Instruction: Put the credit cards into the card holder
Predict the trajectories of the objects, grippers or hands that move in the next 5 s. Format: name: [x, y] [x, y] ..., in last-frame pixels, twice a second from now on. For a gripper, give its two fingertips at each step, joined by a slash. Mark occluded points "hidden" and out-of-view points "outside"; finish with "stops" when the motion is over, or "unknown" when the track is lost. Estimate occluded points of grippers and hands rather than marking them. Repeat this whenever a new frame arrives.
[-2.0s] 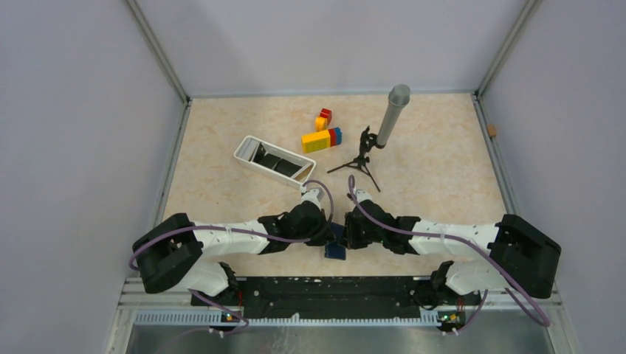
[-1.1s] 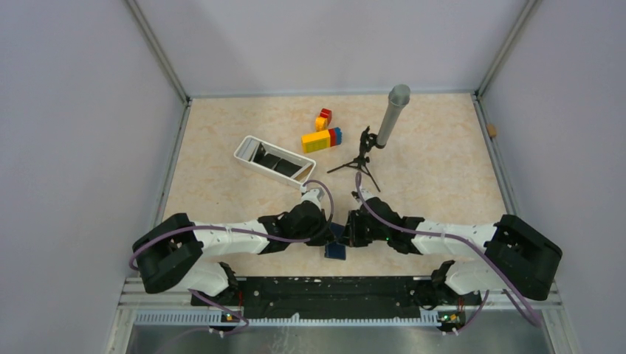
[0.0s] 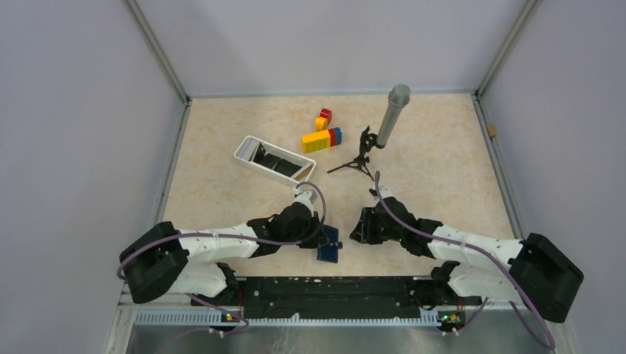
robot's right gripper: [351, 235]/[356, 235] [344, 238]/[351, 237] [334, 232]/[342, 226] [328, 236]/[328, 236] [331, 232]/[331, 231] [331, 226]/[339, 218] [345, 220]/[354, 221] [333, 232]/[342, 233] [328, 232]/[334, 232] [329, 234]/[336, 233] [343, 234]/[348, 234]

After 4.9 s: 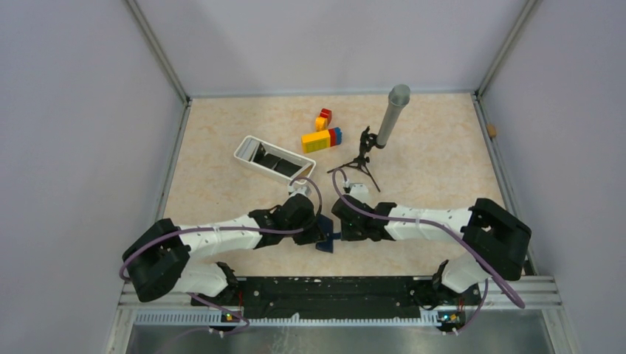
robot's right gripper: [343, 234]/[348, 234] [343, 233]/[347, 233] [344, 234]/[345, 234] [342, 235]/[344, 235] [341, 232]/[342, 232] [342, 232]/[342, 232] [339, 232]/[340, 232] [339, 233]/[339, 233] [341, 234]/[341, 234] [341, 234]/[341, 234] [335, 233]/[335, 233]

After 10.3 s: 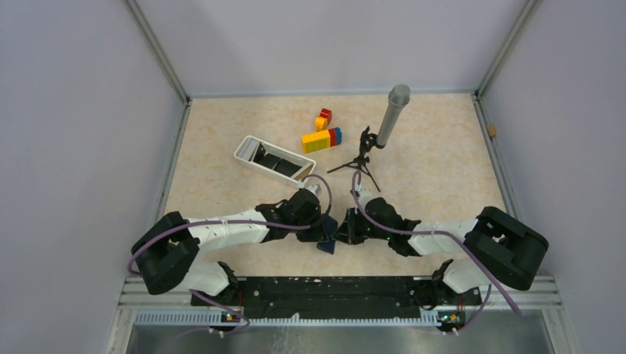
robot's left gripper: [326, 240]/[326, 240] [326, 240]/[326, 240] [326, 240]/[326, 240] [326, 240]/[326, 240] [326, 240]/[326, 240] [325, 239]/[326, 239] [325, 238]/[325, 238] [324, 237]/[324, 237] [323, 237]/[323, 237] [313, 230]/[325, 227] [279, 211]/[302, 205]
robot's right gripper: [332, 236]/[332, 236] [332, 235]/[332, 235] [330, 236]/[330, 236] [329, 235]/[329, 235] [330, 233]/[330, 233] [329, 233]/[329, 233] [330, 232]/[330, 232] [331, 231]/[331, 231] [336, 227]/[336, 227] [347, 212]/[350, 212] [381, 200]/[395, 202]

